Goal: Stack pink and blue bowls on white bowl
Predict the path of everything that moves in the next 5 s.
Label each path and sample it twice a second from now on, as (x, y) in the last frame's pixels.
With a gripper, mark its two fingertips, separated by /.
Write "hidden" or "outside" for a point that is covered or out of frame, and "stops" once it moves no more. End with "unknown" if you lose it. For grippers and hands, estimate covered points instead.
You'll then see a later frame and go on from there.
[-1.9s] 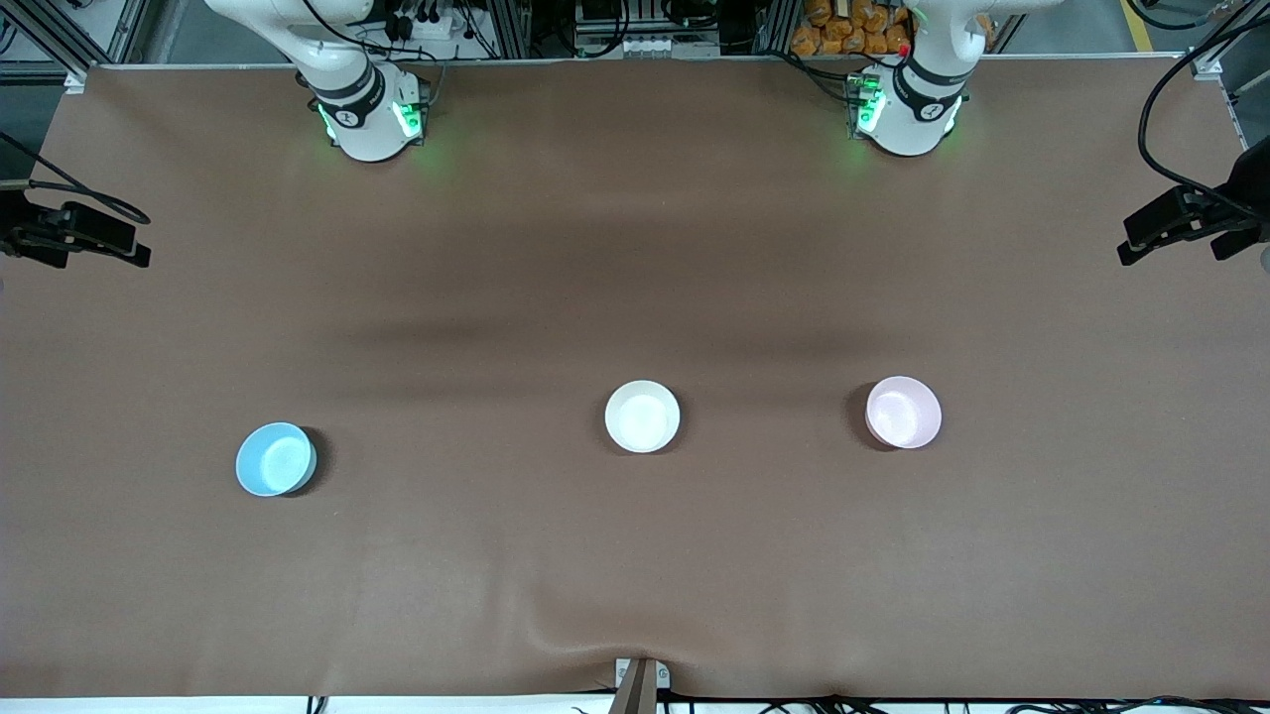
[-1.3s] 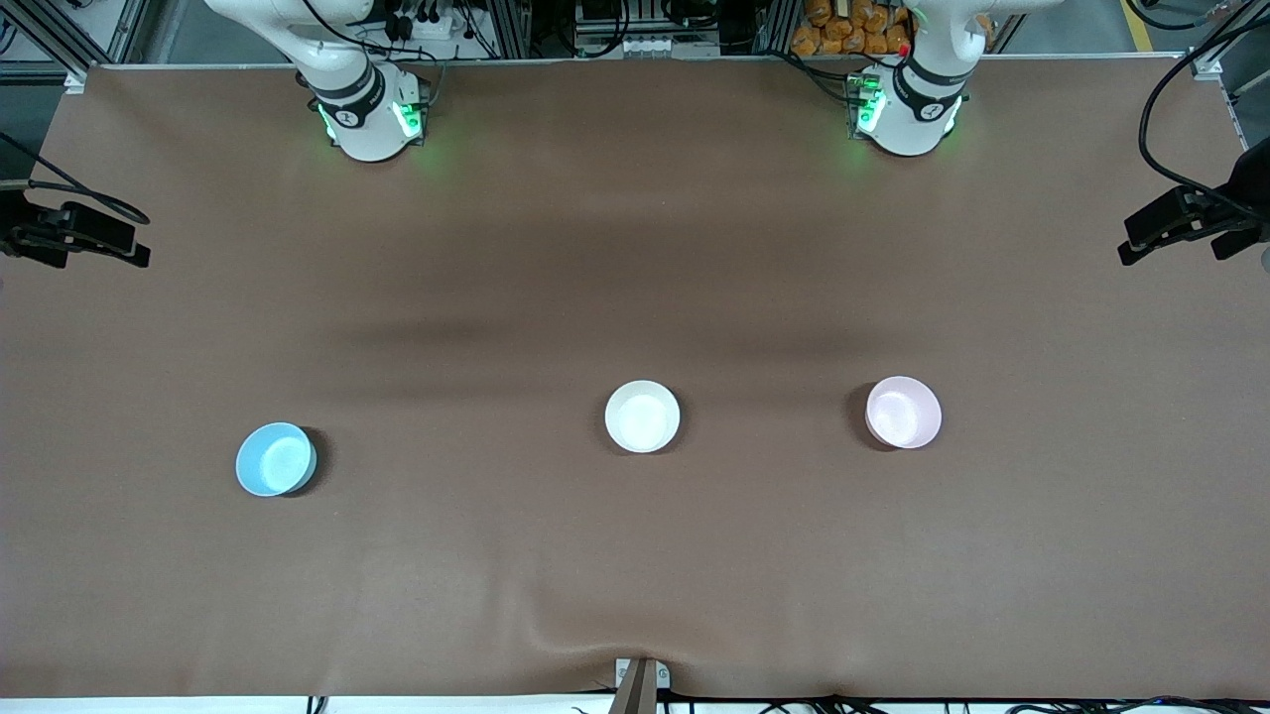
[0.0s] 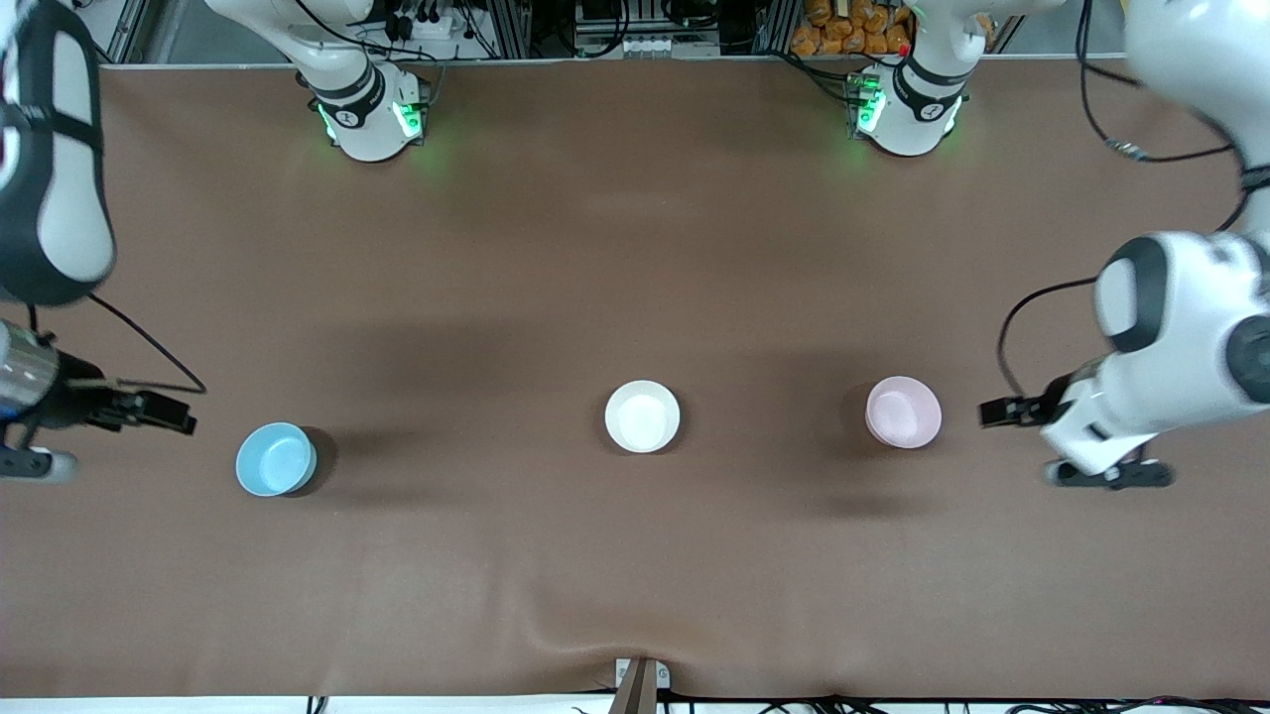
blue bowl: (276, 460) (276, 460) (276, 460) (276, 460) (276, 460) (276, 460) (276, 460) (278, 459) (279, 458) (317, 454) (406, 437)
pink bowl: (903, 413) (903, 413) (903, 413) (904, 413) (896, 413) (842, 418) (785, 419) (722, 417) (659, 414) (637, 414) (640, 415)
robot's left gripper: (989, 420)/(1054, 419) (927, 437)/(984, 440) (908, 428)/(955, 431) (924, 418)/(954, 422) (935, 422)/(936, 422) (919, 433)/(920, 433) (795, 410)/(796, 410) (692, 413)/(694, 413) (666, 412)/(668, 412) stops
robot's right gripper: (122, 422)/(189, 425) (150, 449)/(209, 455) (178, 454)/(236, 458) (204, 451)/(259, 454) (203, 460)/(256, 465) (212, 459)/(263, 463) (236, 460)/(250, 462) (225, 471)/(227, 472) (230, 460)/(232, 461) (288, 445)/(289, 445) (371, 425)/(372, 426)

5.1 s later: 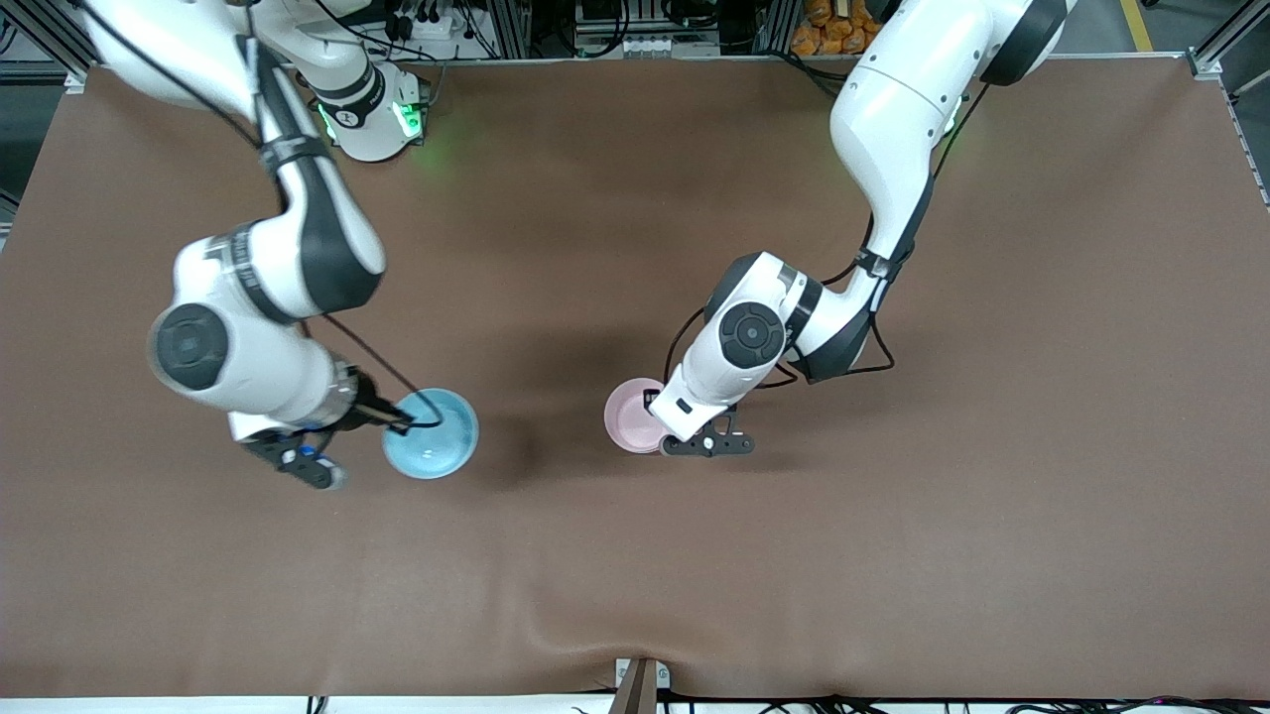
blue bowl: (431, 432) (498, 420) (604, 391) (629, 405) (637, 408) stops
robot's left gripper: (663, 415)/(684, 414) (729, 462)/(787, 457) (854, 471)/(919, 471) (975, 418)/(1048, 419) (1040, 310)/(1122, 309) (1043, 249)/(1127, 247) (1050, 272)/(1132, 270) (1087, 280)/(1170, 276) (1115, 273)/(1199, 267) (1109, 274)/(1192, 269) (1104, 274)/(1186, 270)
robot's right gripper: (398, 417)/(400, 418) (470, 401)/(472, 402) (578, 374)/(579, 374) (601, 392)/(602, 392) (609, 394)/(611, 395) (604, 393)/(617, 400) (522, 396)/(568, 422) (353, 400)/(405, 419) (208, 356)/(268, 363) (111, 299)/(183, 299) (72, 274)/(153, 274)

